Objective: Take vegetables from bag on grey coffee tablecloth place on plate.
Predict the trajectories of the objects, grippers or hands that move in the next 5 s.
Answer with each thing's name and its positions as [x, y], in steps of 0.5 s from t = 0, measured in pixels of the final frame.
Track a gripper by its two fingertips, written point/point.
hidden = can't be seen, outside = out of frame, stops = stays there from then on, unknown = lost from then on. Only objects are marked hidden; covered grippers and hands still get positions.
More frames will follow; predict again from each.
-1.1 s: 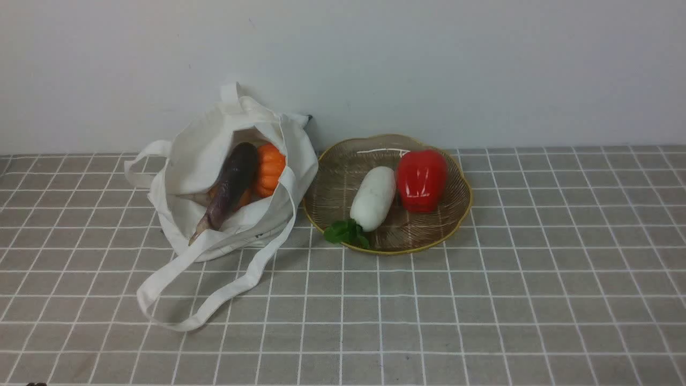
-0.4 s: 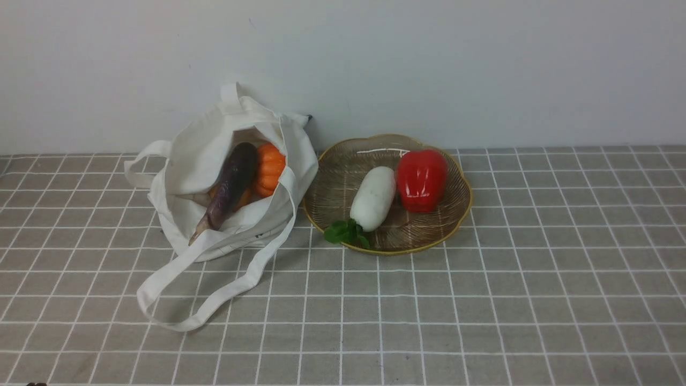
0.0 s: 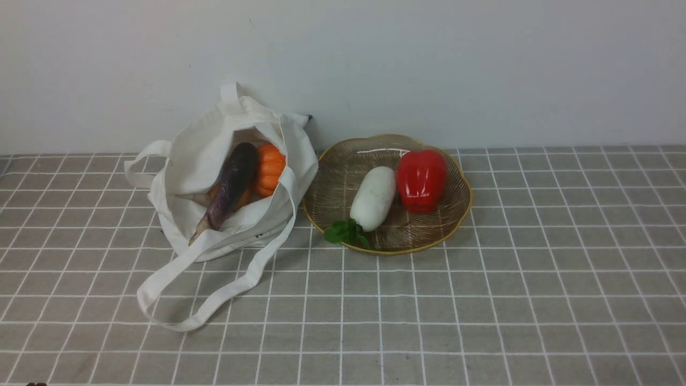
purple eggplant: [230, 186] [230, 186] [230, 186] [230, 186] [230, 186] [230, 186] [230, 186] [230, 187] [218, 159] [279, 131] [378, 148]
robot's left gripper: outside outside outside [20, 246]/[20, 246] [188, 244]/[188, 244] [201, 201]/[206, 203] [206, 191]/[235, 200] [218, 202]/[238, 208] [169, 167]/[192, 176] [290, 159]/[313, 164] [367, 173]/[387, 175]

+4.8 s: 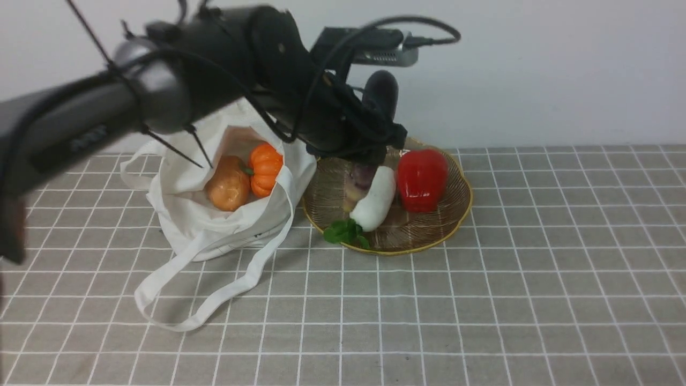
purple eggplant: [371, 135] [393, 173] [401, 185] [404, 191] stops
robot's left gripper: [361, 153]/[382, 157] [374, 179]/[401, 180] [363, 145]/[389, 151] [193, 49]/[193, 49] [140, 342]/[140, 342] outside outside [31, 380]/[31, 380] outside stops

